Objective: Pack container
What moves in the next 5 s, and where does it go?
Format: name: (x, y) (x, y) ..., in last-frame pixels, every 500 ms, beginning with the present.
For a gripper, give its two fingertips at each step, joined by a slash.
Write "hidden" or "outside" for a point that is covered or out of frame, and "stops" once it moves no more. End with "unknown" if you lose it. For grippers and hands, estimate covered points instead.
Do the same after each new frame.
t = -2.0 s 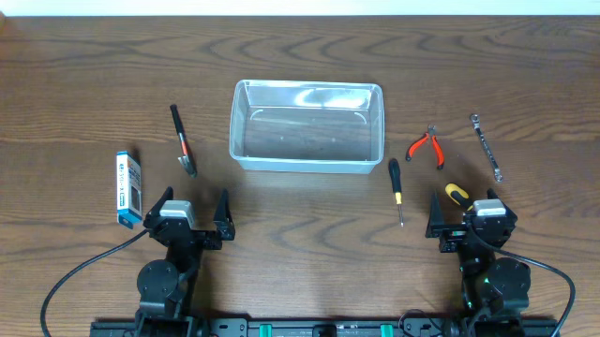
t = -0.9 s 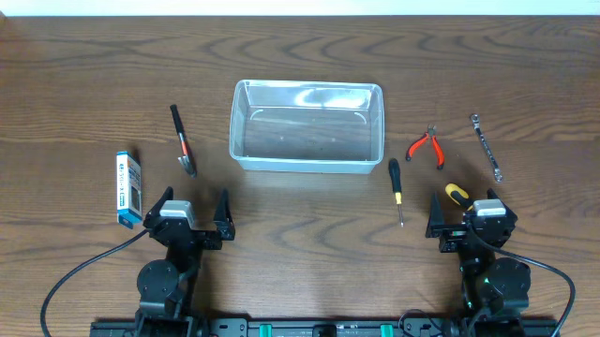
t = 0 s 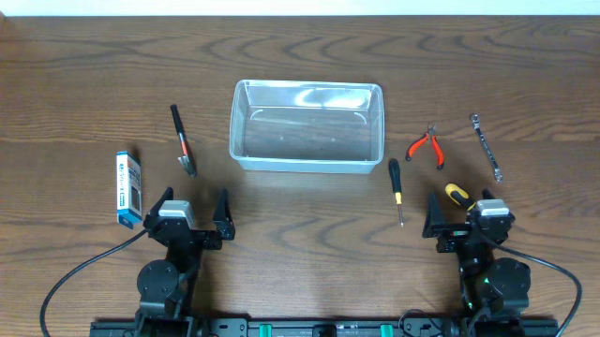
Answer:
robot's left gripper: (176, 191)/(223, 191) (144, 186)/(198, 178) (152, 189)/(208, 181) (139, 163)/(187, 143) (156, 158)/(197, 141) (163, 173)/(203, 159) (168, 174)/(207, 164) (168, 171)/(207, 161) (167, 173)/(207, 164) (171, 173)/(201, 167) (180, 173)/(192, 170)
robot's right gripper: (430, 194)/(479, 191) (423, 195)/(470, 191) (431, 201)/(483, 204) (430, 194)/(481, 196) stops

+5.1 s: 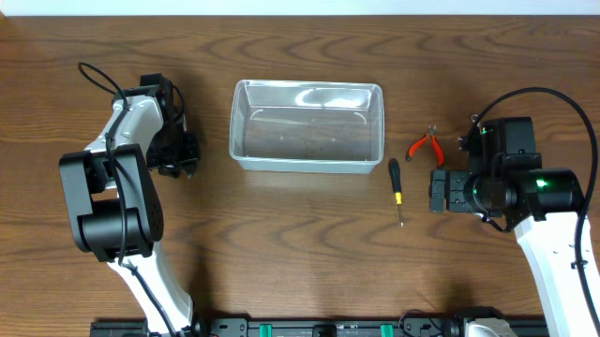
small hammer with black and orange handle: (181, 141) (179, 142) (176, 139) (248, 136) (319, 134) (333, 137) (333, 141) stops
robot's left gripper: (181, 173)/(191, 170) (185, 172)/(187, 171) (182, 166)/(184, 165) (234, 120)/(237, 122) (295, 140)/(295, 143) (295, 150)/(296, 154) (287, 129)/(295, 153) (164, 91)/(216, 113) (74, 150)/(130, 140) (104, 165)/(149, 155) (116, 176)/(159, 168)

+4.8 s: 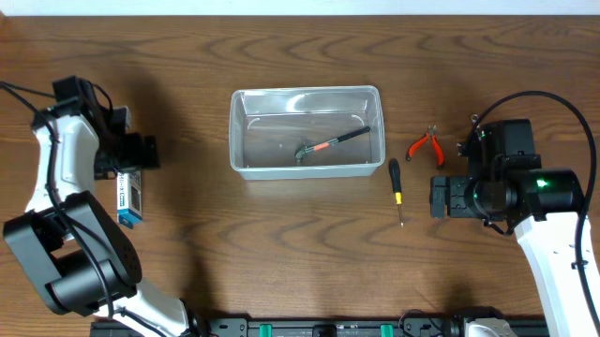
robot's left gripper: (113, 172)/(157, 164) (112, 183)/(154, 173) (118, 187)/(152, 178) (126, 185)/(145, 180) (134, 183)/(139, 182) (140, 184)/(144, 183) (199, 104)/(203, 106) (308, 122)/(308, 126) (305, 139)/(306, 143) (302, 119)/(308, 160) (296, 104)/(307, 145)

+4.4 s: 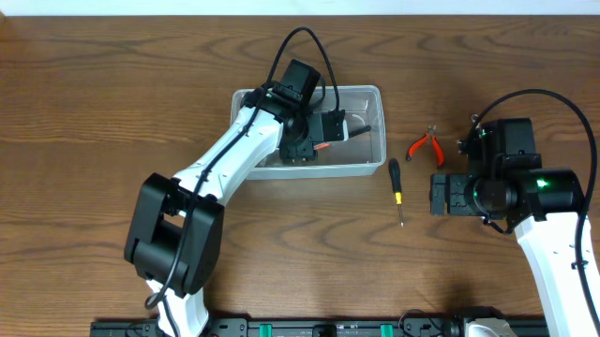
robot's left gripper: (305, 124)/(308, 156) (297, 111)/(306, 152) (276, 82)/(302, 121) (135, 133)/(191, 137) (89, 162)/(145, 147) stops
robot's right gripper: (432, 195)/(482, 197) (432, 196)/(483, 197) (432, 195)/(482, 196) (467, 139)/(527, 143) (435, 174)/(489, 176) (394, 180)/(441, 176) (387, 177)/(432, 173) (382, 186)/(424, 181) (379, 200)/(420, 194) (378, 191)/(419, 189) (378, 189)/(419, 186)

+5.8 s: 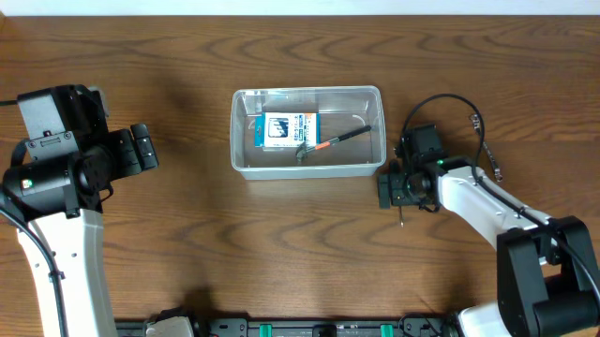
thin black and yellow screwdriver: (397, 192) (397, 192) (397, 192) (401, 192) (401, 192) (402, 193) (402, 179) (390, 132) (361, 110) (333, 136) (325, 151)
robot's right gripper: (382, 196)/(422, 193) (385, 194)/(421, 191) (391, 193)/(414, 191) (397, 192)/(406, 192) (398, 192)/(403, 192) (398, 192)/(403, 192) (409, 164)/(415, 164) (380, 135)/(384, 131) (348, 114)/(350, 109) (319, 144)/(320, 139) (317, 162)/(320, 131)

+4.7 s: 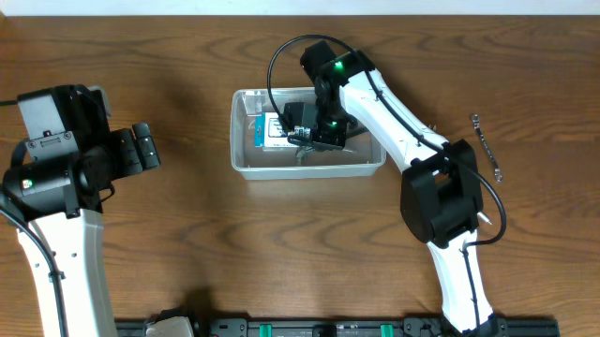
thin black and yellow screwdriver: (322, 146) (328, 155) (334, 163) stops
robot's left gripper: (91, 158)/(147, 142) (91, 158)/(147, 142) (95, 146)/(152, 140) (117, 139)/(172, 139) (118, 140)/(172, 139) stops
robot's right gripper: (319, 149)/(319, 144) (316, 159)/(321, 124) (354, 75)/(395, 42) (462, 111)/(522, 108) (447, 114)/(499, 124) (423, 143)/(466, 136) (422, 148)/(461, 135) (419, 152)/(456, 139) (420, 154)/(456, 141) (424, 155)/(459, 142) (426, 156)/(455, 145)

